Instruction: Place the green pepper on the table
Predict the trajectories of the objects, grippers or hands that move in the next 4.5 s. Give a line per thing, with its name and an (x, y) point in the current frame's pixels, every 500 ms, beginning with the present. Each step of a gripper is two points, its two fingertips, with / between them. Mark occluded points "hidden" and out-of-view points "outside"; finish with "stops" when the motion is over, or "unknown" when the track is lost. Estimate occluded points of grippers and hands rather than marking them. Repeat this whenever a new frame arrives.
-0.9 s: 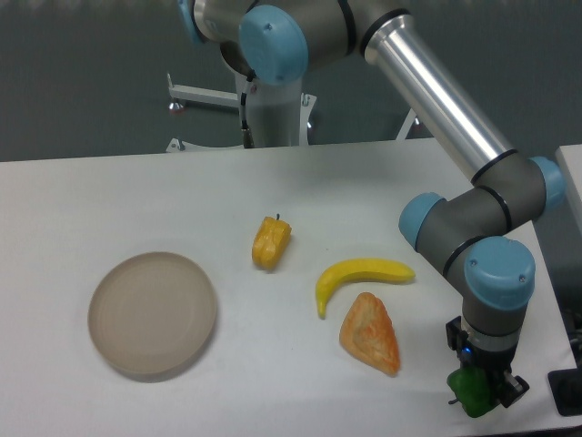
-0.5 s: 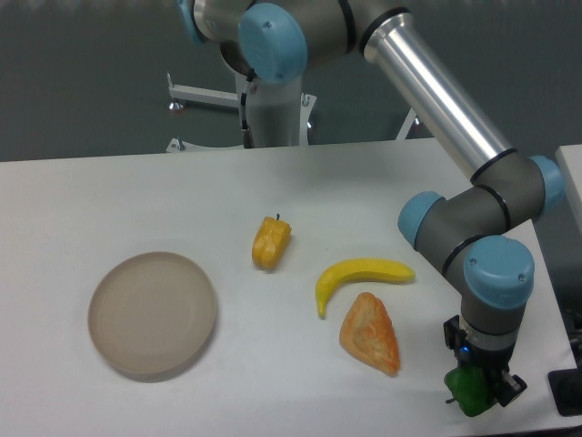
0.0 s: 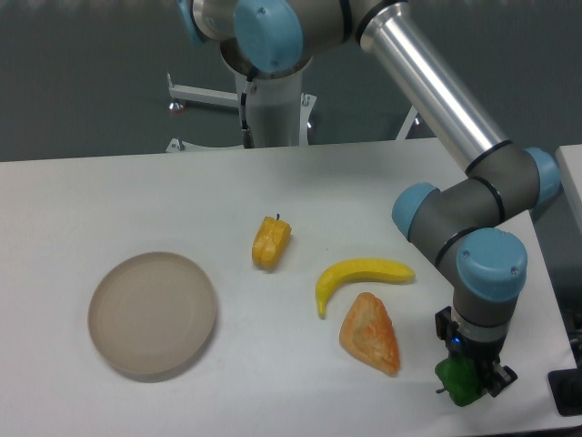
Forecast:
green pepper: (460, 380) (436, 347) (420, 299) (414, 263) (408, 227) (393, 224) (385, 224) (380, 226) stops
gripper: (476, 385)/(460, 367) (452, 350)/(436, 332) (433, 303)/(418, 286) (437, 250)/(427, 233) (417, 234)/(409, 217) (399, 228)/(390, 212) (394, 229)/(384, 213) (388, 232)/(378, 215) (387, 233)/(377, 216) (393, 239)/(374, 208)

